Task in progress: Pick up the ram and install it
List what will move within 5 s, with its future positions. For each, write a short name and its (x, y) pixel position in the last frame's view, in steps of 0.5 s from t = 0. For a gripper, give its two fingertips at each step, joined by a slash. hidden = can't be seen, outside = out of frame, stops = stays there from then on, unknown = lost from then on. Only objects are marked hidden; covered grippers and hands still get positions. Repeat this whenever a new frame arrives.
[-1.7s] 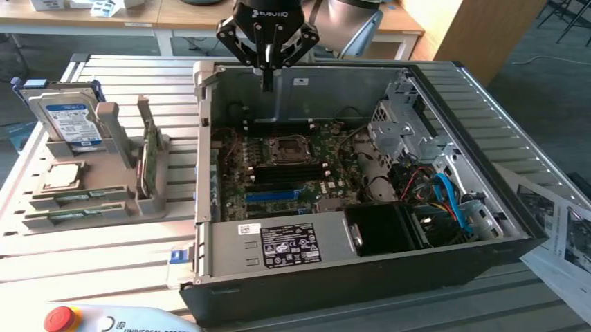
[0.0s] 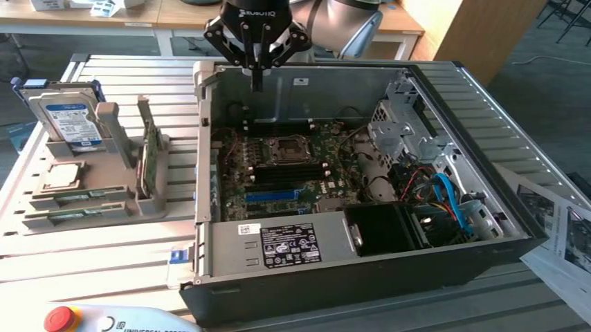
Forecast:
gripper: (254, 88)/(254, 88) (252, 88)/(252, 88) (251, 88)/(250, 88) (248, 88)/(248, 88) (245, 88)/(245, 88) (241, 88)/(241, 88) (238, 87)/(238, 87) (235, 87)/(234, 87) (231, 87)/(231, 87) (227, 87)/(227, 87) (223, 87)/(223, 87)

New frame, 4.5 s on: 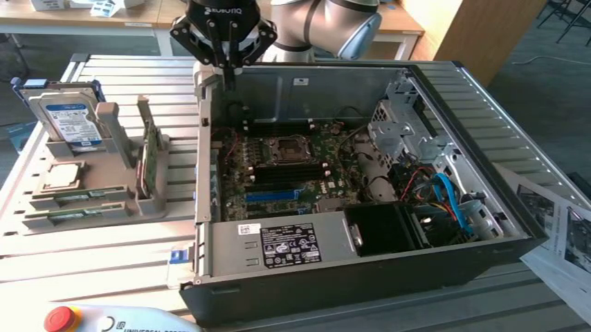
gripper: (227, 87)/(227, 87) (223, 87)/(223, 87) (218, 87)/(218, 87) (213, 87)/(212, 87) (207, 87)/(207, 87) (201, 87)/(201, 87) (196, 87)/(195, 87) (190, 87)/(190, 87) (184, 87)/(183, 87) (177, 87)/(177, 87) (171, 87)/(171, 87)

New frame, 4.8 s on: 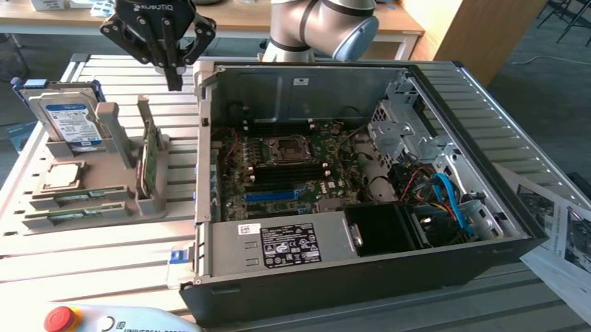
gripper: (173, 87)/(173, 87) (167, 87)/(166, 87) (160, 87)/(160, 87) (153, 87)/(153, 87) (146, 88)/(146, 88) (138, 88)/(138, 88) (130, 88)/(130, 88) (122, 88)/(122, 88) (114, 88)/(114, 88) (107, 88)/(107, 88) (99, 88)/(99, 88)

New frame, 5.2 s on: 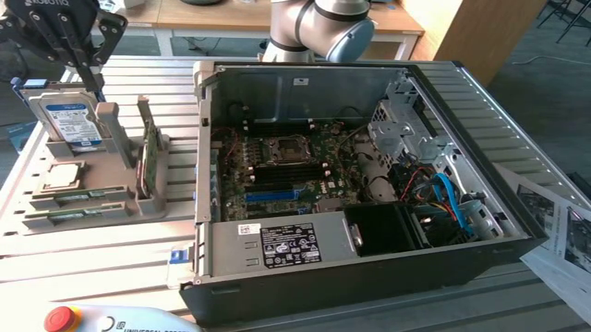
gripper: (95, 88)/(95, 88) (87, 88)/(87, 88) (78, 89)/(78, 89) (69, 89)/(69, 89) (60, 89)/(60, 89) (51, 89)/(51, 89) (44, 89)/(44, 89) (38, 89)/(37, 89) stops

